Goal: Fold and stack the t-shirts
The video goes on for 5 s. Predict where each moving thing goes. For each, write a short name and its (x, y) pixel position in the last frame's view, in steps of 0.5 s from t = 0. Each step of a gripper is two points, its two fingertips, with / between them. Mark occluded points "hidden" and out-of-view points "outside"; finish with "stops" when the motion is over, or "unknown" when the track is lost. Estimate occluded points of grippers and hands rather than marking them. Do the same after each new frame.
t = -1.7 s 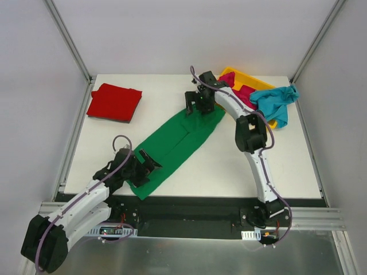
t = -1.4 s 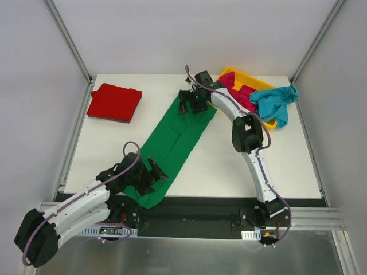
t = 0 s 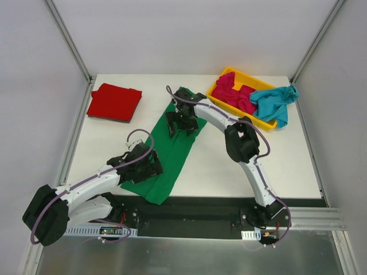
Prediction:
green t-shirt: (167, 148) (177, 142) (181, 139) (181, 137) (181, 137) (180, 138) (180, 143) (182, 143) (183, 141) (181, 138) (181, 135)
robot's left gripper: (146, 178)/(163, 171) (168, 173)/(184, 167) (157, 175)/(174, 170) (139, 189)/(155, 182) (143, 185)/(153, 180) (150, 183)/(150, 183) (144, 184)/(144, 184) (139, 182)/(139, 182) (148, 156)/(148, 156) (157, 134)/(157, 134) (158, 130)/(158, 130)
robot's right gripper: (172, 137)/(188, 135) (180, 121)/(195, 119) (179, 133)/(193, 125) (186, 187)/(195, 169) (181, 194)/(187, 181) (184, 194)/(186, 189) (182, 199)/(183, 198) (173, 208)/(174, 207) (186, 174)/(186, 173) (191, 155)/(191, 155) (193, 147)/(193, 147)

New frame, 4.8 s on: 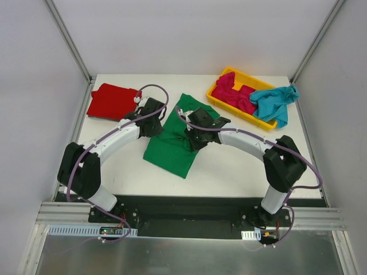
green t-shirt: (181, 135) (181, 134) (181, 134) (181, 134) (181, 134) (180, 136) (173, 152) (163, 161) (165, 157) (169, 154) (170, 151)
robot's left gripper: (157, 131)/(158, 131) (159, 130)/(160, 130) (139, 126)/(157, 118) (132, 160)/(146, 150) (143, 157)/(151, 151) (149, 155)/(149, 155) (136, 160)/(136, 159) (123, 158)/(123, 158) (138, 141)/(138, 141) (149, 132)/(150, 132) (151, 132)/(154, 130)
robot's right gripper: (192, 149)/(193, 149) (193, 146)/(195, 145) (194, 138)/(211, 130) (173, 179)/(183, 163) (175, 180)/(182, 167) (177, 177)/(182, 169) (169, 191)/(170, 190) (157, 193)/(157, 192) (180, 164)/(180, 164) (191, 152)/(191, 151) (193, 147)/(195, 146)

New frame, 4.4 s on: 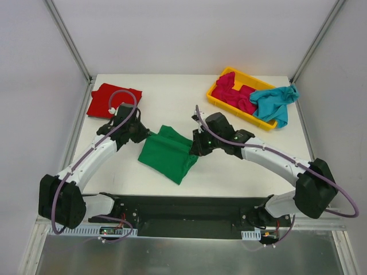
green t-shirt: (169, 154) (170, 152) (170, 151) (171, 151) (173, 151) (173, 151) (173, 151) (177, 149) (160, 133) (141, 114) (122, 95)
robot's left gripper: (148, 133)/(149, 133) (152, 132)/(153, 132) (142, 129)/(158, 118) (158, 140)/(174, 134) (153, 149)/(168, 140) (141, 151)/(157, 141) (146, 153)/(156, 147) (160, 145)/(161, 145) (137, 114)/(138, 114) (119, 90)/(119, 90) (115, 79)/(115, 79)
robot's right gripper: (190, 152)/(191, 152) (193, 147)/(193, 147) (194, 139)/(211, 136) (179, 152)/(193, 149) (180, 142)/(193, 138) (220, 137)/(239, 137) (232, 154)/(251, 156) (236, 154)/(256, 157) (241, 154)/(261, 158) stops

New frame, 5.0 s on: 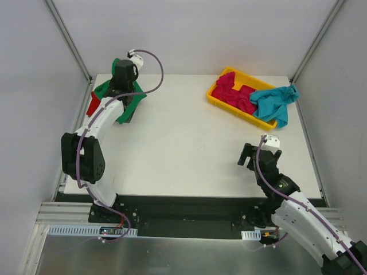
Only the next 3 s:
green t-shirt: (120, 94) (119, 86) (122, 91) (115, 95) (112, 96) stops
robot's left gripper: (114, 77)/(115, 77) (113, 70)/(114, 70) (116, 74)/(117, 74) (106, 81)/(106, 81) (93, 79)/(112, 82) (112, 93)/(134, 89) (125, 163)/(141, 154)

